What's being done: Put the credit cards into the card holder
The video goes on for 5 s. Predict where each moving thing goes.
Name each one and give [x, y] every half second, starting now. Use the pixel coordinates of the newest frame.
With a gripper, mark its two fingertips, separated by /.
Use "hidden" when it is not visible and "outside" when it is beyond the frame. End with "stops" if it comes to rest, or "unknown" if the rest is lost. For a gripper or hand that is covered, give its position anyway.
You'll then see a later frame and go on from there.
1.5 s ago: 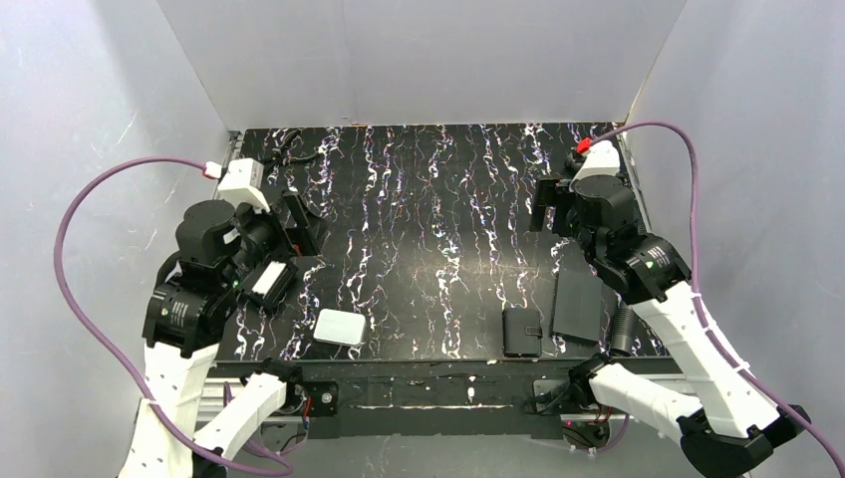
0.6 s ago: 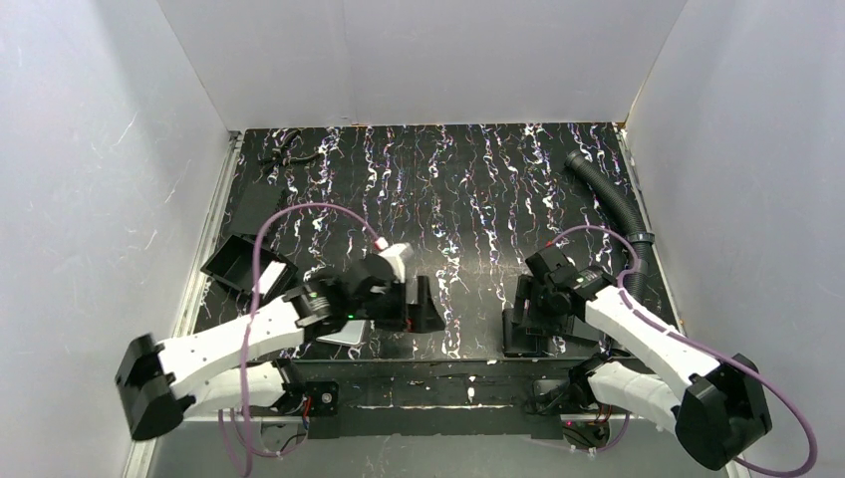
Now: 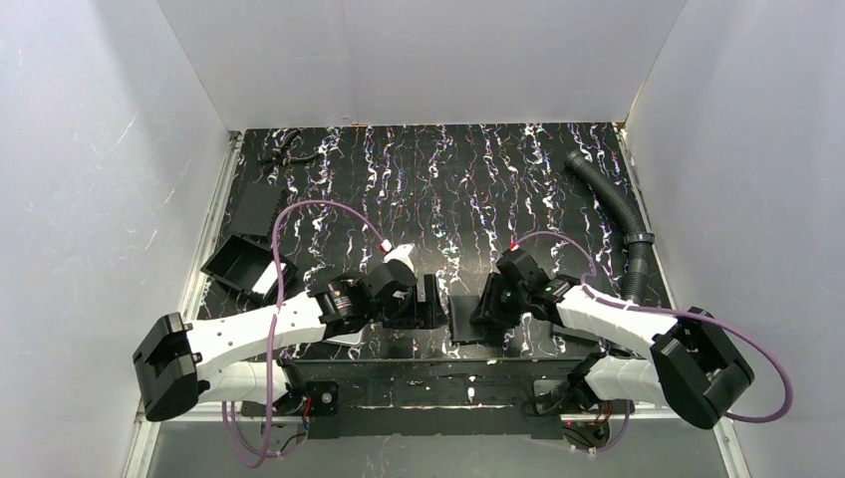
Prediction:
black card holder wallet: [471, 320] [476, 322] [480, 324] [482, 325] [482, 323] [440, 299] [445, 303] [445, 282] [443, 260] [438, 262] [430, 267]
robot's left gripper: [418, 317]/[446, 320] [428, 321]/[446, 323] [436, 307]/[460, 341] [433, 296]/[449, 332] [436, 304]/[438, 307] [433, 310]/[434, 311] [437, 306]/[437, 307] [410, 277]/[423, 266] [429, 270]/[436, 257] [431, 259]/[432, 259] [421, 263]/[422, 262]
robot's right gripper: [472, 318]/[485, 322] [468, 315]/[483, 318] [465, 311]/[465, 311] [463, 310]/[463, 310] [460, 299]/[473, 313] [462, 295]/[471, 287] [460, 304]/[460, 300] [459, 278]/[459, 278] [455, 261]/[455, 262] [448, 255]/[458, 259] [441, 278]/[447, 275]

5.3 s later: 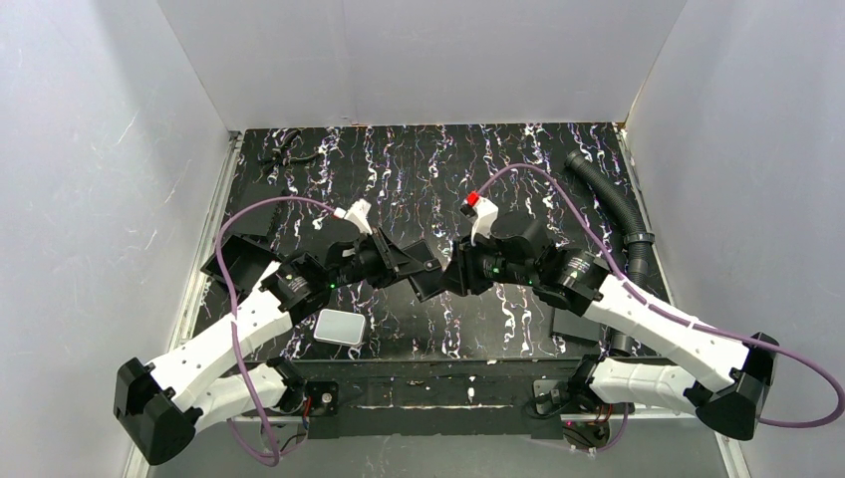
black card holder wallet: [425, 269] [429, 272] [430, 277] [430, 285] [431, 288] [432, 279] [437, 281] [438, 293] [434, 300] [436, 294] [437, 286]
robot's left gripper: [421, 266]/[422, 265] [428, 269]/[429, 268] [428, 274]/[429, 273] [427, 283]/[428, 283] [431, 285]/[432, 284] [433, 275]/[433, 274] [439, 282]/[440, 282] [439, 295]/[439, 295] [432, 297]/[433, 298] [437, 286]/[438, 286] [435, 280]/[436, 280]
robot's right gripper: [437, 282]/[446, 277] [432, 281]/[446, 273] [438, 280]/[451, 273] [431, 287]/[444, 274] [429, 292]/[440, 281] [441, 272]/[441, 272] [450, 274]/[454, 273] [462, 285]/[486, 272] [459, 292]/[464, 285] [464, 277]/[482, 267] [454, 291]/[474, 284]

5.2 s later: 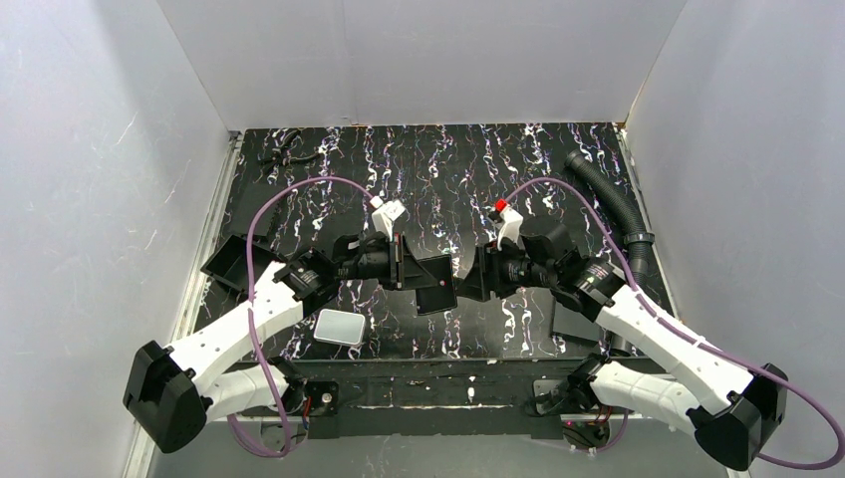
black card holder wallet: [436, 284] [449, 292] [455, 303] [457, 304] [458, 296] [460, 288] [466, 284] [467, 284] [461, 287] [456, 291] [452, 292]
robot's left gripper: [435, 280]/[436, 280] [432, 283]/[435, 284] [412, 303]/[434, 299] [422, 310]/[437, 306] [429, 316]/[443, 310] [430, 302]/[444, 296] [437, 293]/[445, 290] [454, 280]/[455, 280] [465, 275]/[465, 275] [454, 275]/[454, 275] [438, 290]/[438, 290]
robot's right gripper: [457, 290]/[472, 284] [465, 281]/[465, 281] [480, 289]/[480, 289] [474, 280]/[474, 280] [493, 283]/[494, 283] [512, 288]/[512, 288] [514, 285]/[514, 285] [510, 284]/[510, 284] [510, 284]/[510, 285] [495, 280]/[517, 282] [472, 282]/[486, 282]

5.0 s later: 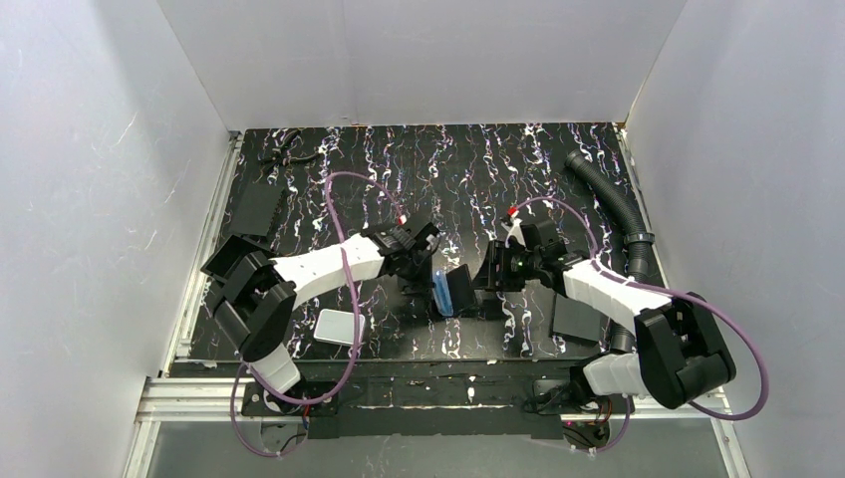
robot's left gripper: [432, 297]/[432, 297] [432, 296]/[432, 296] [440, 294]/[440, 294] [440, 294]/[440, 294] [439, 295]/[439, 295] [428, 293]/[447, 291] [428, 292]/[451, 290] [432, 291]/[447, 289] [430, 295]/[434, 295] stops
robot's right gripper: [470, 285]/[485, 287] [453, 291]/[479, 288] [448, 289]/[469, 289] [455, 287]/[466, 287] [459, 289]/[459, 289] [457, 293]/[457, 293] [457, 293]/[457, 293] [457, 293]/[457, 293] [464, 293]/[487, 291] [463, 282]/[475, 281] [463, 292]/[464, 292]

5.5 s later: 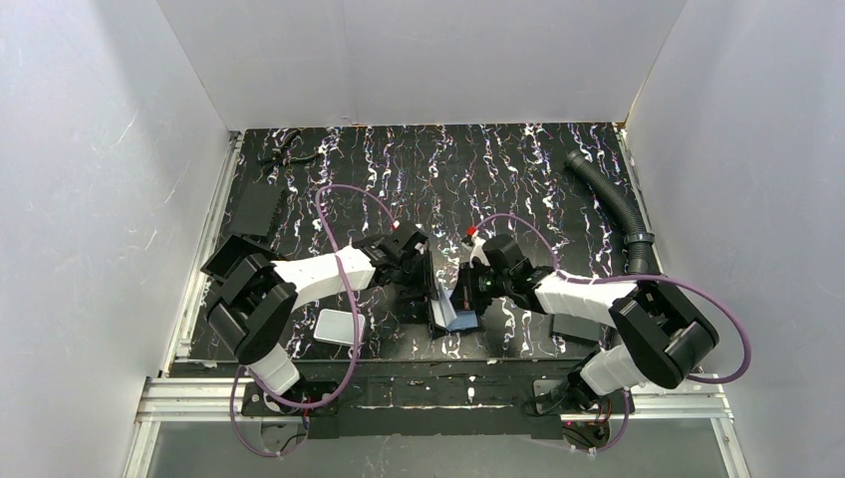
robot's left gripper: [426, 298]/[436, 297] [403, 286]/[425, 284] [428, 301]/[431, 301] [426, 308]/[427, 308] [426, 308]/[427, 308] [426, 308]/[427, 308] [426, 308]/[427, 308] [427, 299]/[435, 300] [432, 290]/[446, 291] [417, 281]/[433, 282] [401, 288]/[422, 288]
robot's right gripper: [445, 308]/[445, 308] [436, 311]/[436, 311] [438, 312]/[438, 312] [475, 298]/[477, 298] [492, 299]/[494, 299] [445, 302]/[447, 302] [461, 317]/[461, 317] [459, 301]/[461, 301] [455, 303]/[460, 303] [427, 320]/[428, 320] [424, 322]/[425, 321]

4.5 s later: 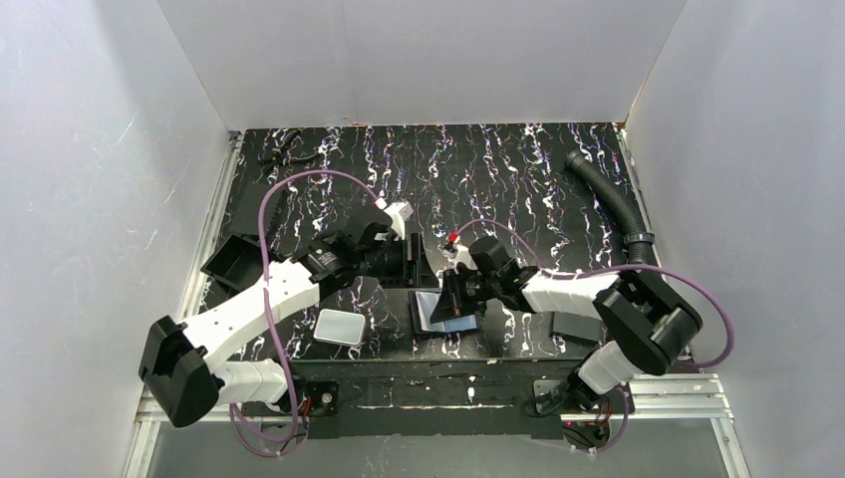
robot's left gripper: [422, 282]/[437, 283] [402, 285]/[423, 285] [386, 281]/[413, 280] [282, 267]/[320, 261] [244, 246]/[285, 255] [258, 258]/[292, 263] [265, 265]/[298, 268] [266, 272]/[299, 274] [271, 271]/[299, 272] [278, 270]/[292, 271] [282, 270]/[285, 270]
robot's right gripper: [431, 318]/[432, 318] [422, 322]/[422, 322] [424, 309]/[430, 308] [431, 303]/[440, 299] [427, 306]/[433, 301] [418, 334]/[423, 326] [419, 329]/[426, 318] [419, 327]/[429, 312] stops

